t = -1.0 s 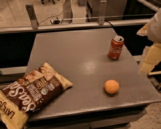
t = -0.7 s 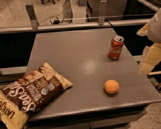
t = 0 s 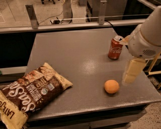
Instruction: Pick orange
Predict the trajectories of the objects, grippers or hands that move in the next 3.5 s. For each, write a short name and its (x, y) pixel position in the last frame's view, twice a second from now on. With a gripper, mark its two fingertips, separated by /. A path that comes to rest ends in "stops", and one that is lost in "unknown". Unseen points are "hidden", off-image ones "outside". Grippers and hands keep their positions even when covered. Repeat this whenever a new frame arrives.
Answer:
orange: (112, 87) (112, 87) (112, 87) (112, 87) (112, 87) (112, 87) (116, 79) (121, 71)
robot gripper: (120, 43)/(126, 84) (108, 52)/(118, 93) (106, 58)/(119, 98) (103, 64)/(116, 104) (104, 73)/(112, 103) (105, 82)/(110, 98) (109, 74)/(115, 89) (113, 65)/(119, 81)

